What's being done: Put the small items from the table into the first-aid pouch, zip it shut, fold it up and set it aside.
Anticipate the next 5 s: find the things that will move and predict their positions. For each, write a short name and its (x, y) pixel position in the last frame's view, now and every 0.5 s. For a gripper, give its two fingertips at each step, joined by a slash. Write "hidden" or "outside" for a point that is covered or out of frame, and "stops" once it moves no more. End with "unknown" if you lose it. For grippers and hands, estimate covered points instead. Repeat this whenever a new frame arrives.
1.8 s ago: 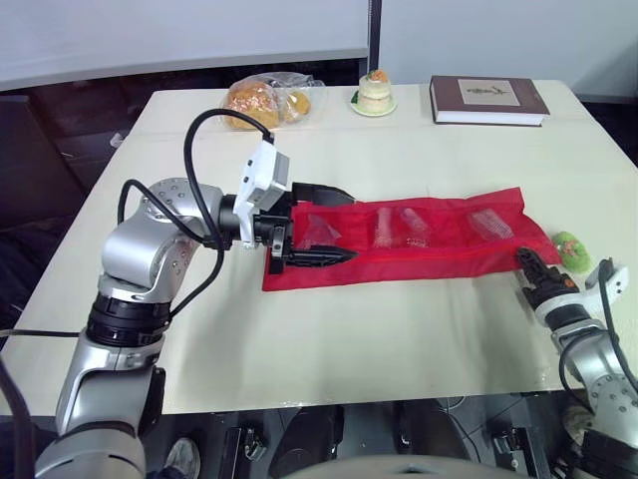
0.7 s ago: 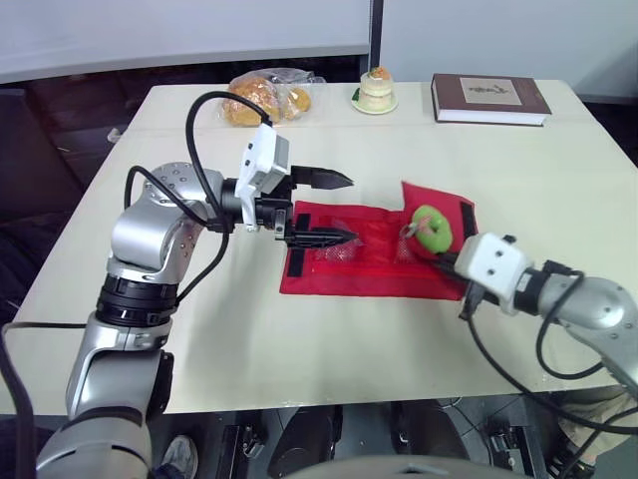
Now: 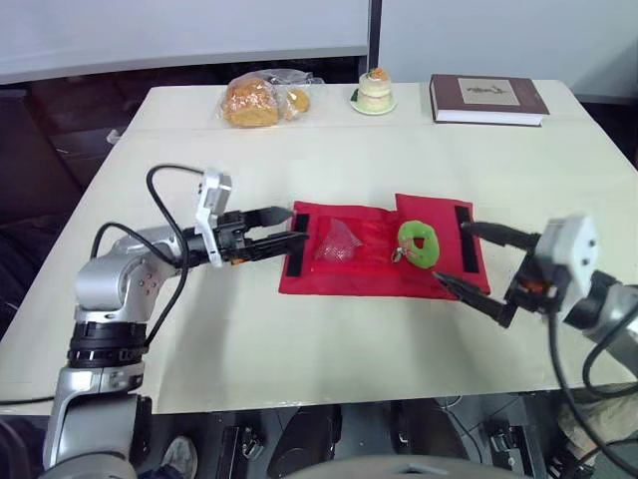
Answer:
red first-aid pouch: (385, 249) (389, 249) (392, 249) (371, 251) (355, 251) (372, 249) (389, 247) (407, 244) (410, 246) (414, 247) (417, 248)
green plush donut keychain: (418, 243) (423, 244) (426, 245) (407, 249) (392, 251) (392, 252) (392, 253) (393, 253) hidden hidden hidden
left gripper: (309, 236)/(294, 214) (293, 251)/(294, 247) (316, 257)/(315, 254) (292, 260)/(291, 257) (277, 254)/(276, 251) (318, 247)/(316, 244) (358, 240)/(356, 237) (399, 233)/(396, 230) (423, 235)/(418, 228) (446, 237)/(441, 227) (465, 244)/(458, 233)
right gripper: (433, 272)/(460, 226) (427, 265)/(453, 211) (424, 271)/(450, 217) (429, 267)/(451, 215) (403, 222)/(406, 219) (425, 240)/(434, 226) (447, 259)/(462, 234) (470, 277)/(489, 242) (491, 288)/(514, 251) (512, 298)/(539, 261) (528, 306)/(558, 269)

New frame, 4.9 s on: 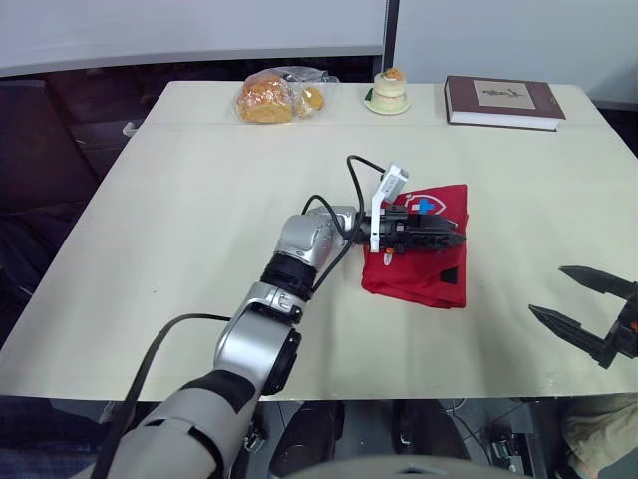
red first-aid pouch: (417, 247) (420, 251) (422, 254) (421, 254) (420, 253) (418, 253) (416, 253) (411, 252) (416, 251) (436, 230) (527, 162)
left gripper: (466, 238)/(459, 227) (462, 266)/(458, 259) (457, 279)/(455, 275) (446, 232)/(444, 228) (434, 200)/(433, 194) (423, 191)/(420, 180) (412, 181)/(408, 165) (371, 212)/(369, 179) (329, 262)/(334, 209) (340, 256)/(338, 204) (350, 231)/(340, 183)
right gripper: (528, 306)/(558, 268) (528, 307)/(559, 269) (528, 306)/(558, 268) (524, 301)/(555, 261) (520, 296)/(551, 257) (515, 294)/(546, 256) (510, 292)/(542, 255) (488, 273)/(518, 242) (441, 261)/(461, 246) (453, 245)/(458, 243) (536, 172)/(543, 167)

